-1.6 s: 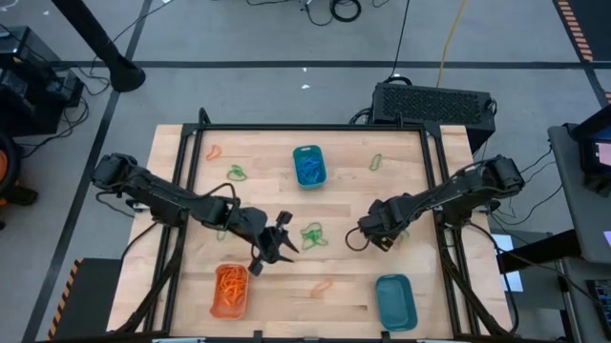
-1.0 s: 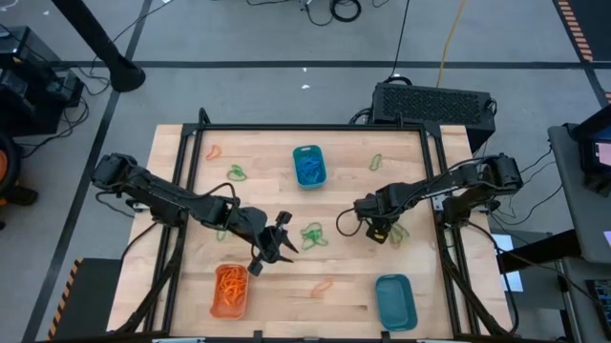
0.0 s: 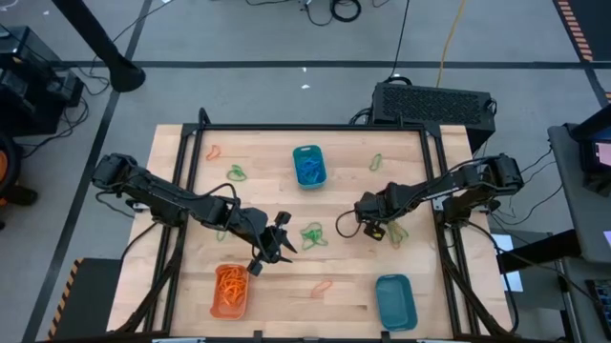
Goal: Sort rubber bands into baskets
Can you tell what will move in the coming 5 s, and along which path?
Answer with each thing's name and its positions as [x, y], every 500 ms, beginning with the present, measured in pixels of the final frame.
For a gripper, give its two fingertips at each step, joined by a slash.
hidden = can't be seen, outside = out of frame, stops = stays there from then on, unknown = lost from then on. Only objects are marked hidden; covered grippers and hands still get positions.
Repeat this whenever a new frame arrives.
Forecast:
orange rubber band: hidden hidden [331, 238] [318, 241] [314, 240] [314, 238] [313, 238] [286, 252] [250, 271] [233, 283] [231, 286]
robot's left gripper: [297, 253]/[292, 262] [299, 246]/[295, 255] [305, 232]/[302, 241] [311, 232]/[308, 241] [313, 231]/[309, 241] [315, 233]/[313, 240] [315, 232]/[315, 232] [309, 234]/[309, 234] [251, 266]/[251, 266] [231, 286]/[231, 286] [235, 282]/[233, 288]
robot's right gripper: [380, 213]/[380, 213] [357, 215]/[357, 215] [322, 232]/[322, 232] [311, 236]/[311, 236] [309, 233]/[309, 233] [309, 230]/[309, 230] [310, 232]/[310, 231] [319, 235]/[318, 225] [321, 244]/[320, 232] [322, 248]/[321, 236] [329, 264]/[326, 251]

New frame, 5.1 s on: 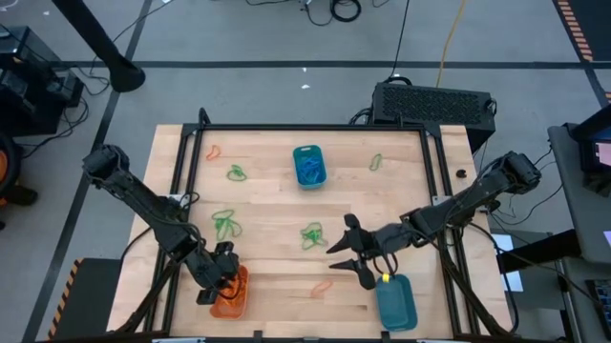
orange rubber band: [322, 288] [322, 288] [322, 288] [322, 288] [322, 288] [320, 279] [313, 271] [311, 267] [309, 264] stops
robot's left gripper: [235, 282]/[233, 288] [248, 278]/[244, 287] [273, 258]/[270, 267] [274, 258]/[271, 267] [274, 261]/[271, 270] [293, 269]/[291, 278] [303, 267]/[301, 276] [305, 258]/[304, 266] stops
robot's right gripper: [329, 266]/[327, 253] [324, 275]/[322, 263] [322, 289]/[319, 277] [320, 291]/[318, 280] [325, 286]/[325, 286] [316, 270]/[316, 270] [310, 263]/[310, 263] [308, 257]/[308, 257] stops

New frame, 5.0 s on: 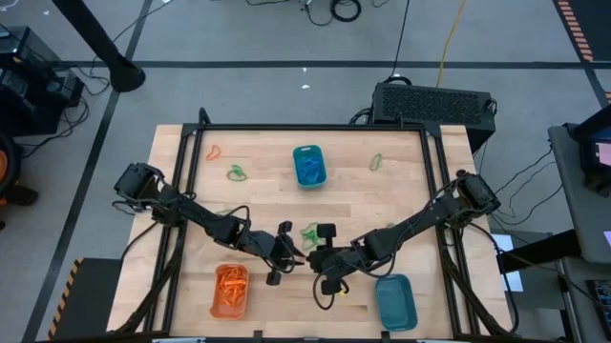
orange rubber band: [307, 261] [301, 259] [264, 269] [236, 280] [232, 283] stops
robot's left gripper: [306, 258]/[304, 264] [304, 261]/[304, 261] [255, 275]/[255, 275] [226, 282]/[226, 282] [229, 278]/[228, 283] [231, 276]/[229, 286] [239, 261]/[236, 271] [242, 233]/[240, 243] [243, 231]/[241, 241] [242, 231]/[241, 241] [252, 228]/[251, 238]
robot's right gripper: [307, 258]/[307, 258] [307, 261]/[307, 254] [319, 260]/[320, 246] [349, 246]/[352, 235] [375, 243]/[379, 234] [390, 235]/[395, 227] [387, 237]/[392, 231] [387, 234]/[390, 229] [382, 237]/[384, 233] [385, 240]/[388, 236] [369, 242]/[369, 242]

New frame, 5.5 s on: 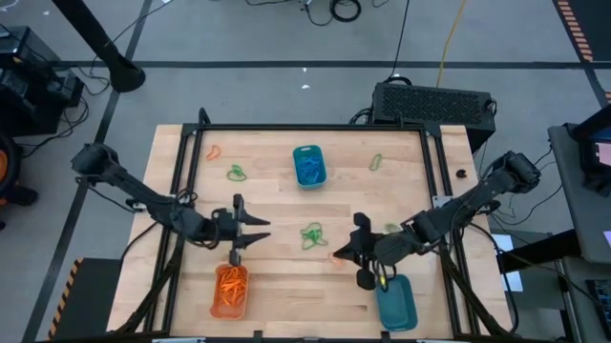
orange rubber band: [337, 260] [320, 263] [315, 258] [313, 257] [310, 253] [308, 250] [290, 259] [260, 275] [244, 284] [233, 289] [232, 289]
robot's left gripper: [271, 224]/[271, 235] [297, 234]/[295, 244] [306, 243]/[303, 253] [306, 245]/[302, 255] [306, 243]/[303, 253] [305, 247]/[305, 249] [301, 248]/[301, 248] [240, 281]/[239, 281] [234, 283]/[233, 286] [232, 280]/[230, 287] [250, 223]/[249, 230]
robot's right gripper: [334, 254]/[334, 254] [318, 257]/[318, 257] [309, 253]/[309, 253] [311, 253]/[311, 253] [308, 248]/[308, 248] [307, 245]/[307, 245] [309, 249]/[308, 241] [318, 268]/[316, 254] [318, 270]/[316, 256] [318, 269]/[316, 255] [312, 260]/[313, 247]

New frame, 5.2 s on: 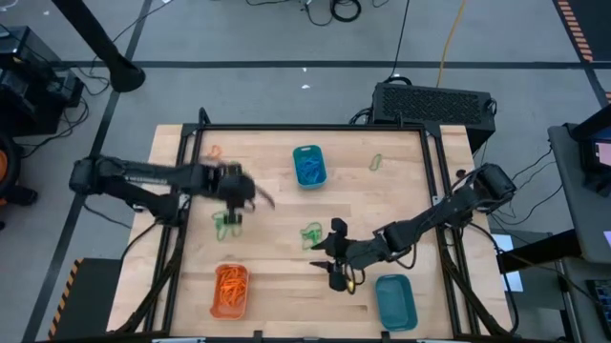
orange rubber band: [213, 152] hidden [213, 152] [213, 152] [213, 152] [212, 152] hidden [244, 177] hidden hidden hidden
robot's left gripper: [247, 195]/[247, 201] [218, 155]/[220, 160] [216, 154]/[218, 159] [216, 152]/[218, 157] [217, 152]/[219, 156] [212, 156]/[213, 159] [225, 158]/[225, 158] [242, 182]/[242, 182] [238, 245]/[238, 245] [231, 297]/[231, 297] [226, 296]/[226, 296]

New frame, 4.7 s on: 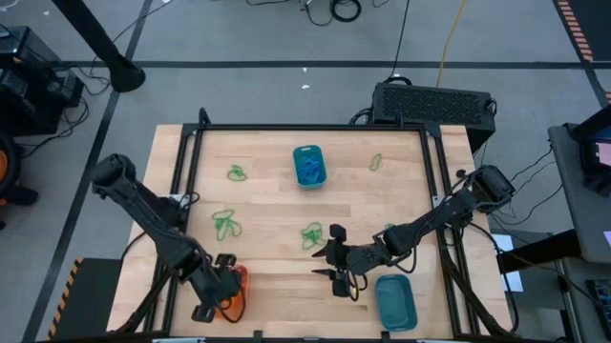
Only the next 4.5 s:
green rubber band: [309, 240] [309, 240] [309, 240] [309, 240] hidden hidden hidden hidden [281, 238] [251, 244]
robot's left gripper: [230, 299]/[230, 299] [228, 294]/[226, 297] [230, 282]/[228, 289] [267, 263]/[264, 273] [306, 245]/[302, 253] [308, 246]/[304, 253] [305, 244]/[304, 247] [306, 243]/[306, 244] [279, 246]/[279, 246] [248, 252]/[248, 253]
robot's right gripper: [313, 270]/[312, 256] [311, 270]/[311, 256] [312, 270]/[312, 256] [314, 269]/[314, 255] [327, 265]/[328, 252] stops

